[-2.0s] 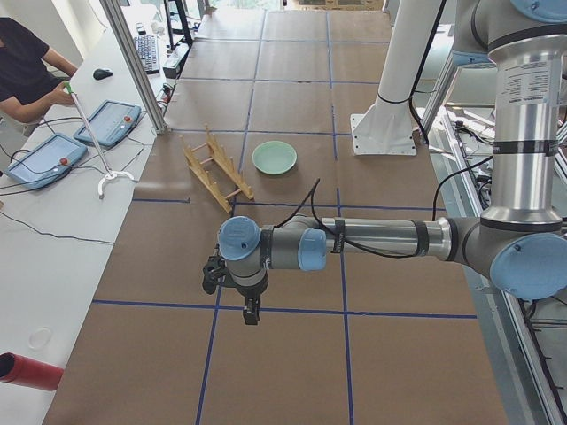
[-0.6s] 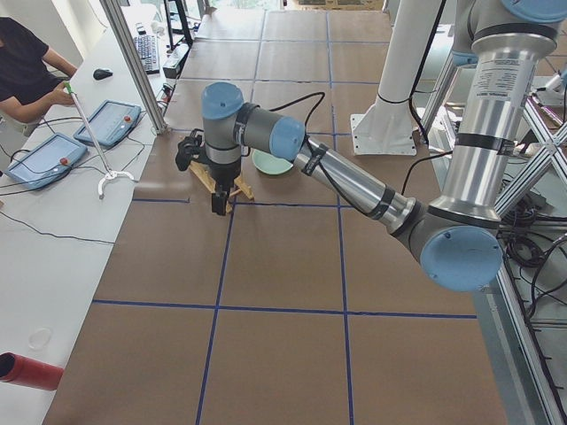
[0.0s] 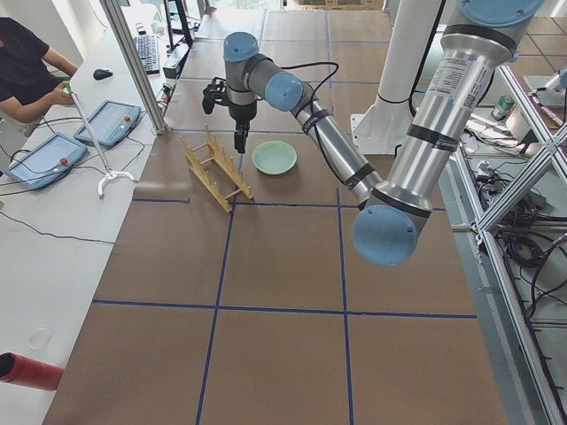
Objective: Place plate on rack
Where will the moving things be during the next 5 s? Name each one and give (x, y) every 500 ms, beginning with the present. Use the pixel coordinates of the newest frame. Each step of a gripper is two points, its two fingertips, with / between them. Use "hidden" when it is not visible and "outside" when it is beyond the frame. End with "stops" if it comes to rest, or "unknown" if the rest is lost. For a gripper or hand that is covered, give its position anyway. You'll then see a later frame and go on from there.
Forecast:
light green plate: (274, 158) (274, 158) (274, 158) (274, 158) (274, 158) (274, 158) (274, 158) (274, 158) (274, 158) (275, 158) (271, 145)
robot's left gripper: (242, 153)/(246, 131) (257, 139)/(261, 122) (264, 138)/(268, 123) (269, 145)/(273, 133) (269, 147)/(273, 135) (273, 152)/(276, 139) (276, 153)/(279, 141) (277, 151)/(279, 141) (277, 150)/(279, 142) (279, 148)/(279, 145) (280, 143)/(280, 142)

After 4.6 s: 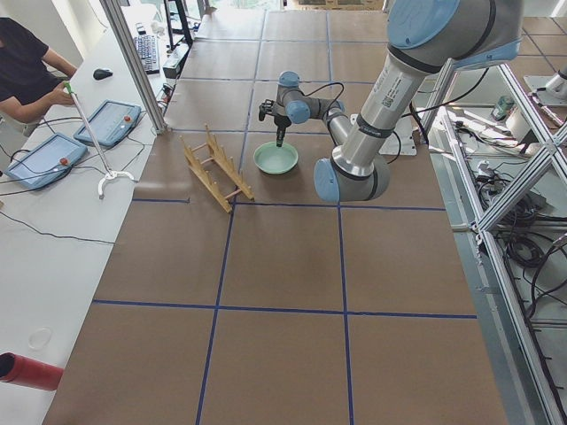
light green plate: (276, 158) (269, 141) (263, 125) (249, 110) (229, 97) (208, 84) (188, 88) (186, 101) (193, 112) (197, 122) (198, 130)
robot's left gripper: (279, 147)/(279, 145) (280, 140)/(280, 139) (269, 112)/(269, 111) (252, 78)/(252, 77) (229, 62)/(229, 61) (204, 54)/(204, 53) (181, 62)/(181, 61) (184, 79)/(184, 78) (192, 94)/(192, 93) (194, 101)/(194, 100) (194, 109)/(194, 109)

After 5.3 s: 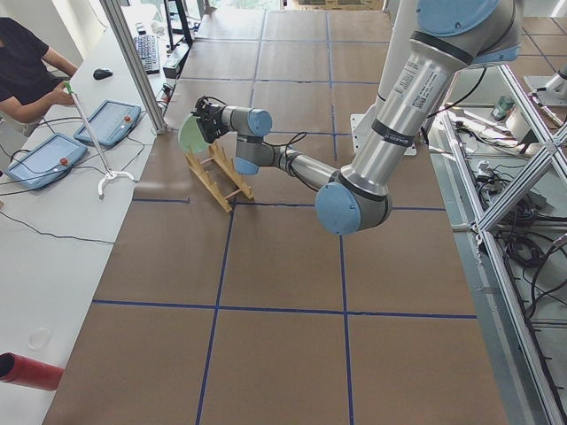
robot's left gripper: (193, 113)/(193, 113) (193, 116)/(193, 115) (195, 121)/(191, 113) (201, 129)/(191, 107) (200, 131)/(196, 106) (198, 140)/(202, 116) (194, 161)/(204, 141) (186, 178)/(199, 161) (184, 204)/(200, 186) (197, 241)/(213, 219) (230, 292)/(240, 263)

